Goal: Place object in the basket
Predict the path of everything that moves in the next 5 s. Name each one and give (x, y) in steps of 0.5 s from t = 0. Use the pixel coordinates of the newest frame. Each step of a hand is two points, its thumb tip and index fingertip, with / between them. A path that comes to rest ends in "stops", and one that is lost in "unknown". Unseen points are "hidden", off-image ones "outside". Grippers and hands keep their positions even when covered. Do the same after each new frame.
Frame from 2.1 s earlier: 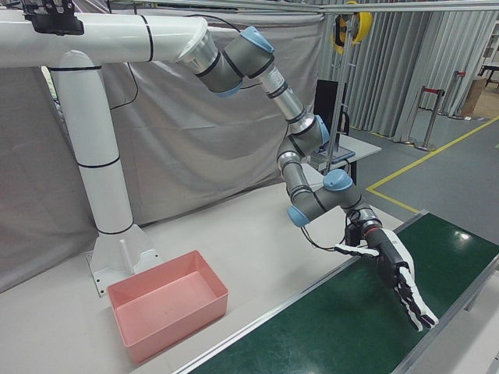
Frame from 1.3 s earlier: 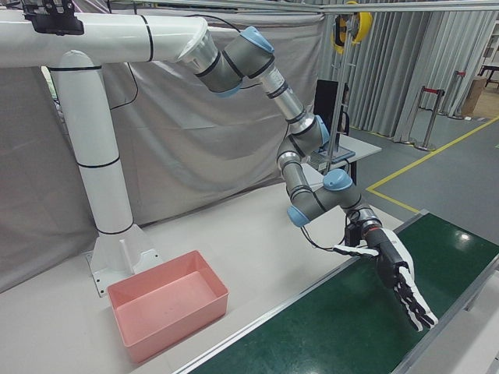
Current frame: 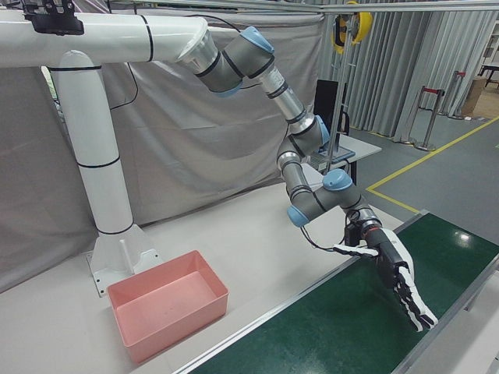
yellow-capped tea bottle: hidden hidden hidden hidden (228, 367) (240, 364) (252, 361) (263, 358) (272, 354) (282, 350) (291, 346)
five-fingered robot hand: (333, 247)/(420, 330) (333, 247)/(420, 330) (330, 249)/(418, 332) (327, 251)/(415, 335) (320, 256)/(408, 342) (308, 264)/(396, 355) (296, 273)/(384, 367) (287, 281)/(372, 372) (281, 288)/(360, 372) (274, 295)/(349, 372) (265, 299)/(332, 372)

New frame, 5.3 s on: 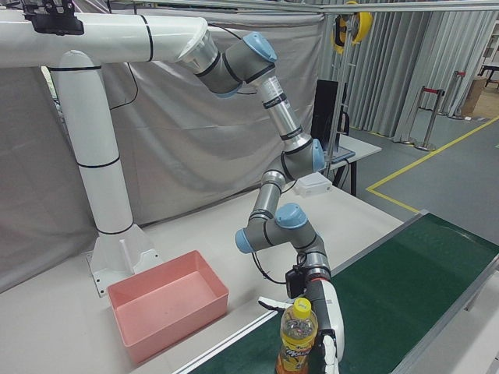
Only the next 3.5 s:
yellow-capped tea bottle: (296, 343) (284, 327) (273, 311) (256, 295) (225, 277) (197, 263) (174, 252) (170, 249)
five-fingered robot hand: (259, 301)/(320, 372) (251, 299)/(295, 353) (244, 297)/(271, 331) (231, 291)/(244, 310) (203, 271)/(212, 290) (189, 252)/(181, 277) (180, 236)/(155, 268) (170, 230)/(149, 266)

